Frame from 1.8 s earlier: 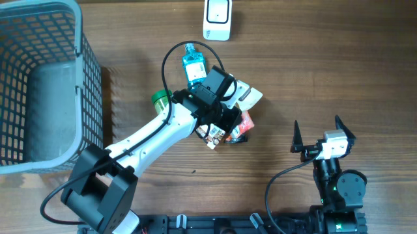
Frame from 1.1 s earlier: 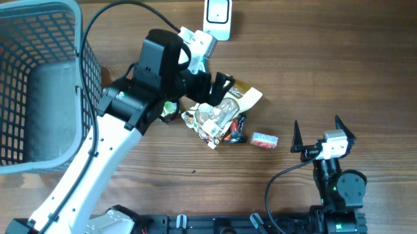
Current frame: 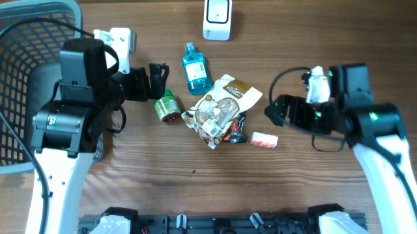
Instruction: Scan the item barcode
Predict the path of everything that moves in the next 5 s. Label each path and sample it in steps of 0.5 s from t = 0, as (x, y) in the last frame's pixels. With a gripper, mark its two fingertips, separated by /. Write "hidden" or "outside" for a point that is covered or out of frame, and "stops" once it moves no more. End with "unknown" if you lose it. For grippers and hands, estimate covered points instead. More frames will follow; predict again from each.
small red packet: (264, 140) (264, 140) (264, 140) (265, 141) (266, 142) (257, 155) (227, 140) (196, 113) (186, 105) stops
robot's left gripper: (128, 65)/(165, 68) (128, 70)/(165, 74) (122, 76)/(160, 78) (122, 76)/(160, 78) (122, 76)/(160, 78) (122, 76)/(160, 78) (122, 76)/(160, 78) (122, 77)/(160, 79) (122, 77)/(160, 79) (126, 75)/(163, 77) (127, 78)/(161, 70)
robot's right gripper: (265, 110)/(294, 117) (254, 127)/(285, 138) (252, 130)/(283, 137) (253, 141)/(282, 146) (255, 143)/(277, 144) (249, 153)/(269, 156) (218, 148)/(229, 163) (208, 112)/(209, 126) (207, 114)/(233, 115) (226, 99)/(254, 101) (229, 81)/(257, 92)

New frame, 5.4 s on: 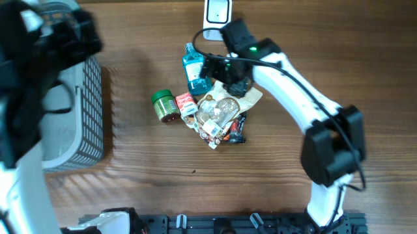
small red packet: (186, 105) (186, 105) (186, 106) (194, 105) (207, 103) (220, 101) (227, 124) (223, 125) stops
black and red wrapper: (236, 127) (236, 127) (236, 127) (238, 128) (240, 129) (243, 131) (246, 131) (254, 131) stops
robot's left gripper: (43, 36)/(89, 18) (9, 55)/(55, 29) (10, 58)/(56, 32) (11, 59)/(57, 34) (11, 59)/(57, 34) (16, 64)/(61, 39) (26, 65)/(69, 42) (29, 65)/(72, 42) (30, 65)/(73, 42) (32, 69)/(74, 46) (32, 69)/(74, 46)
robot's right gripper: (199, 76)/(225, 90) (180, 97)/(201, 112) (181, 96)/(195, 114) (182, 102)/(191, 114) (193, 106)/(198, 110) (219, 105)/(227, 108) (223, 127)/(238, 129) (218, 123)/(248, 124) (220, 114)/(251, 117) (208, 119)/(238, 124) (210, 122)/(235, 128)

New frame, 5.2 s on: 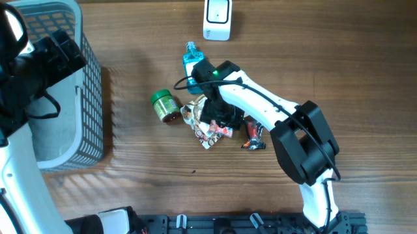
small red packet: (222, 127) (215, 130) (209, 130) (202, 114) (197, 106) (192, 99) (188, 88) (185, 67) (185, 80) (186, 95) hidden
robot's right gripper: (212, 123)/(233, 128) (213, 127)/(232, 132) (198, 127)/(214, 133) (193, 105)/(205, 119) (189, 96)/(198, 113) (186, 88)/(195, 107) (184, 84)/(192, 102) (176, 45)/(178, 50) (194, 57)/(211, 64) (181, 86)/(211, 78) (173, 93)/(202, 84)

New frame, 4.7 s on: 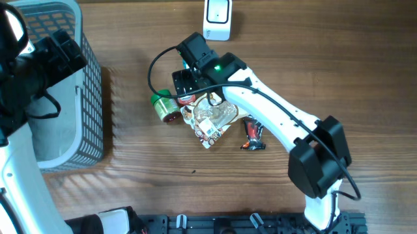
small red packet: (186, 95) hidden hidden hidden (223, 101) (225, 106) (227, 112) (229, 115) (229, 114) (229, 114) (235, 113)
white and brown snack pouch: (219, 110) (219, 110) (220, 112) (225, 117) (225, 116) (225, 116) (225, 116) (225, 115) stops
robot's right gripper: (180, 84)/(210, 76) (173, 96)/(202, 87) (182, 97)/(196, 92) (186, 94)/(195, 92) (223, 105)/(231, 110) (224, 86)/(252, 95) (240, 91)/(267, 78) (217, 118)/(230, 95) (220, 125)/(233, 103) (219, 124)/(231, 102) (221, 119)/(234, 98)

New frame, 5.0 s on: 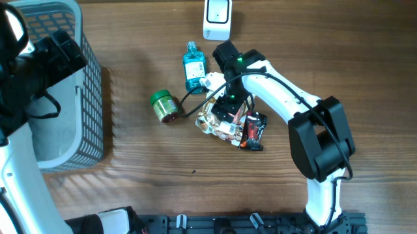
small red packet: (235, 113) (237, 109) (230, 112) (208, 98) (206, 57) (211, 15) (218, 3) (207, 6) hidden hidden (390, 111)
white and brown snack pouch: (224, 112) (225, 111) (217, 111) (207, 110) (211, 111) stops
robot's right gripper: (221, 119)/(234, 98) (227, 112)/(237, 99) (216, 112)/(229, 105) (199, 95)/(207, 98) (196, 54)/(204, 54) outside outside (198, 4)/outside outside (363, 19)/(379, 22) (416, 73)/outside

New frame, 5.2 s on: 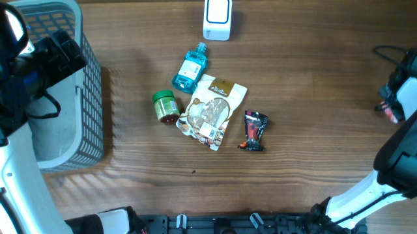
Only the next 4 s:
small red packet: (390, 111) (378, 123) (374, 124) stops
black and red wrapper: (254, 131) (254, 131) (254, 131) (253, 133) (249, 132) (242, 128) (240, 119) (245, 109) (252, 120)
robot's right gripper: (395, 100)/(407, 116) outside (248, 109)/(278, 120) (238, 129)/(259, 140) (242, 128)/(254, 133) (239, 124)/(242, 125) (237, 122)/(240, 124) (246, 103)/(247, 106) (254, 124)/(254, 127)

